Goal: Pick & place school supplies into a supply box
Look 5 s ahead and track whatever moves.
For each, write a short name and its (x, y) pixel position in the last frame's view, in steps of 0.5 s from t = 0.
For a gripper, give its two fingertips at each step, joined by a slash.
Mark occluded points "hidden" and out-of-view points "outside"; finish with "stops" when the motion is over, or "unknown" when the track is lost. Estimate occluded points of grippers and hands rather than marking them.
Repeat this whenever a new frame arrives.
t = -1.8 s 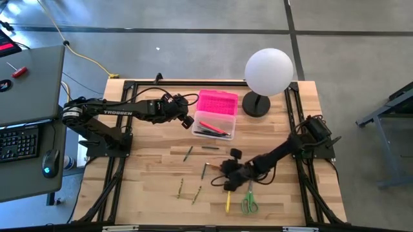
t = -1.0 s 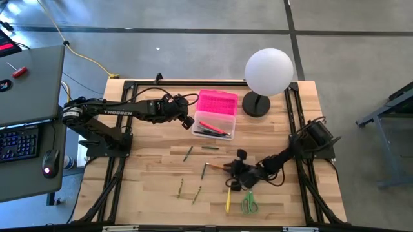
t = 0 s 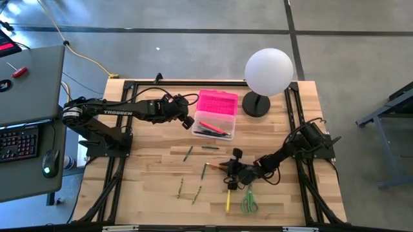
orange pencil: (221, 168) (219, 166) (216, 135) (215, 128) (214, 121) stops
robot's right gripper: (221, 166)/(222, 164) (217, 164)/(217, 163) (216, 138)/(216, 138) (214, 122)/(214, 122) (209, 123)/(209, 122) (209, 125)/(210, 122) (221, 143)/(221, 140) (248, 189)/(249, 187) (259, 210)/(261, 209) (256, 203)/(258, 202) (256, 207)/(258, 206)

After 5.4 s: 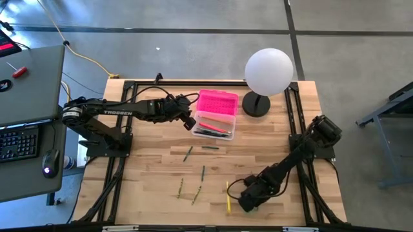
green-handled scissors: (250, 195) hidden hidden (250, 179) (241, 160) (223, 127) (219, 123) stops
robot's left gripper: (189, 108)/(192, 111) (189, 107)/(192, 110) (189, 107)/(191, 110) (189, 107)/(191, 110) (189, 107)/(191, 110) (183, 105)/(186, 108) (175, 102)/(178, 105) stops
robot's right gripper: (255, 204)/(257, 203) (253, 186)/(253, 186) (260, 181)/(261, 180) (256, 181)/(257, 180) (254, 157)/(254, 156) (237, 127)/(237, 127) (228, 121)/(228, 121) (228, 125)/(228, 124) (228, 122)/(227, 119) (223, 152)/(223, 149) (223, 190)/(221, 187)

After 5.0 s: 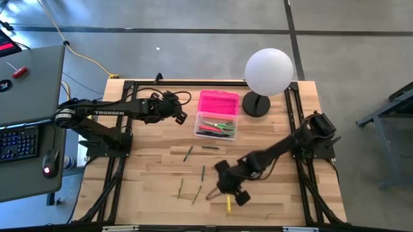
yellow pen: (228, 197) (228, 197) (228, 197) (228, 197) (226, 198) (224, 193) (221, 183) (217, 174) (218, 142) (216, 121) (216, 120)
robot's left gripper: (174, 102)/(178, 105) (177, 107)/(180, 109) (177, 107)/(180, 109) (177, 107)/(180, 110) (176, 107)/(180, 110) (177, 109)/(180, 111) stops
robot's right gripper: (223, 190)/(221, 187) (229, 198)/(226, 197) (226, 191)/(223, 190) (228, 190)/(225, 189) (230, 193)/(227, 192) (228, 201)/(225, 200) (227, 201)/(226, 201) (216, 187)/(215, 186) (211, 144)/(211, 143) (213, 122)/(213, 121) (213, 121)/(213, 120)

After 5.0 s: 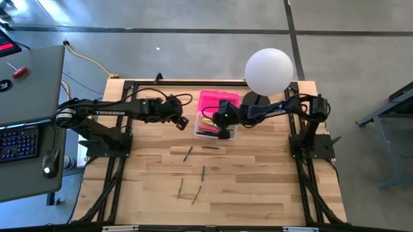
teal crayon: (188, 153) (188, 153) (188, 153) (188, 153) (188, 153) (188, 153) (188, 153) (188, 153) (190, 152) (201, 146) (216, 126)
robot's left gripper: (178, 111)/(182, 113) (178, 111)/(181, 113) (181, 130)/(184, 133) (178, 151)/(180, 154) (177, 151)/(179, 153) (187, 151)/(190, 154) (187, 149)/(190, 151) (188, 146)/(190, 149) (189, 147)/(189, 147) (206, 144)/(207, 145) (213, 125)/(214, 126)
robot's right gripper: (213, 121)/(213, 120) (212, 119)/(212, 116) (215, 124)/(216, 121) (223, 145)/(222, 141) (223, 147)/(222, 143) (223, 145)/(222, 141) (223, 145)/(222, 141) (223, 145)/(222, 141) (223, 145)/(222, 141) (223, 145)/(222, 141) (224, 156)/(223, 152)

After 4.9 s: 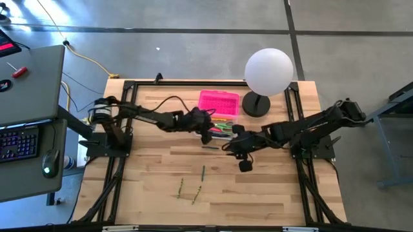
robot's left gripper: (213, 125)/(214, 126) (215, 124)/(216, 127) (219, 118)/(221, 123) (204, 97)/(206, 101) (190, 95)/(192, 99) (190, 98)/(192, 102) stops
robot's right gripper: (226, 154)/(226, 150) (219, 168)/(218, 164) (216, 161)/(216, 157) (217, 165)/(217, 161) (208, 158)/(208, 154) (210, 150)/(211, 146) (210, 152)/(210, 149) (211, 155)/(213, 152) (210, 156)/(212, 153) (207, 159)/(208, 155) (205, 157)/(207, 154)

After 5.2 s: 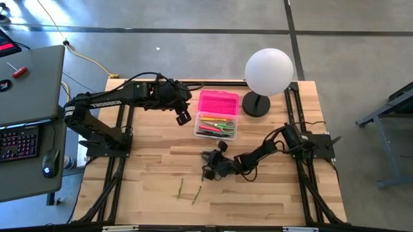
dark green crayon: (209, 156) (210, 157) (207, 131) stops
robot's right gripper: (205, 157)/(206, 154) (203, 156)/(203, 156) (209, 132)/(209, 131) (206, 130)/(206, 129) (203, 173)/(201, 171) (200, 182)/(198, 180) (201, 179)/(199, 178) (202, 174)/(200, 172) (205, 176)/(203, 174) (205, 178)/(203, 177) (204, 179)/(204, 178)

